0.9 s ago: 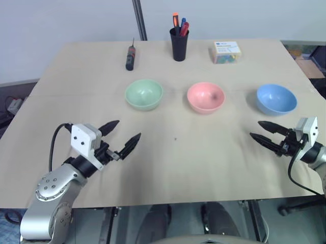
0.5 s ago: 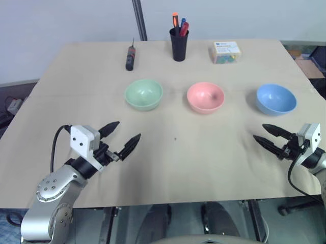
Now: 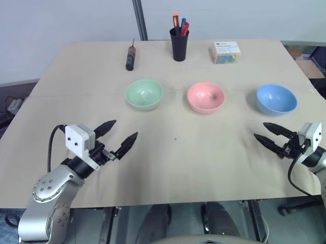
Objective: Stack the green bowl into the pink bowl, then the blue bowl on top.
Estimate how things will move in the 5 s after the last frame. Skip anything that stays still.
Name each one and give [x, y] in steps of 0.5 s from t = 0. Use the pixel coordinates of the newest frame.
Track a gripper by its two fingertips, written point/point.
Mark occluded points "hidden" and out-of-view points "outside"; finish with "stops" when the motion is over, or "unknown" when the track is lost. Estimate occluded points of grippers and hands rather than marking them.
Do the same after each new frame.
pink bowl: [206, 98] [206, 98] [206, 98] [203, 96] [188, 123] [191, 125] [194, 128] [191, 128] stops
green bowl: [144, 95] [144, 95] [144, 95] [144, 95] [144, 95] [146, 94] [148, 94] [145, 94] [144, 95] [154, 88] [201, 113]
left gripper: [116, 120]/[138, 132] [126, 127]/[142, 142] [126, 132]/[143, 149] [123, 133]/[140, 150] [127, 131]/[143, 149] [126, 112]/[143, 129] [125, 94]/[142, 108] [137, 93]/[149, 108] [149, 101]/[154, 112] [160, 98]/[165, 103] [195, 128]/[197, 136]
right gripper: [263, 123]/[254, 134] [231, 103]/[224, 117] [195, 104]/[193, 117] [198, 107]/[196, 113] [188, 138]/[187, 144] [213, 117]/[208, 132] [239, 97]/[230, 119] [254, 101]/[242, 121] [262, 101]/[248, 120] [261, 100]/[247, 120] [255, 102]/[242, 123]

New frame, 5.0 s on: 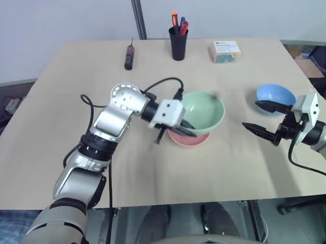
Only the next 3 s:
green bowl: [201, 113] [192, 124] [190, 126] stops
blue bowl: [276, 100] [276, 100] [276, 100] [274, 94] [254, 99] [225, 109] [197, 119]
left gripper: [195, 128]/[197, 136] [193, 97]/[194, 119] [147, 93]/[153, 113] [130, 103]/[137, 123] [129, 106]/[136, 126] [128, 107]/[137, 125] [128, 108]/[138, 124]
right gripper: [255, 102]/[242, 123] [259, 99]/[244, 119] [262, 94]/[248, 110] [262, 99]/[253, 107] [256, 97]/[249, 105] [246, 92]/[239, 105] [235, 87]/[229, 106]

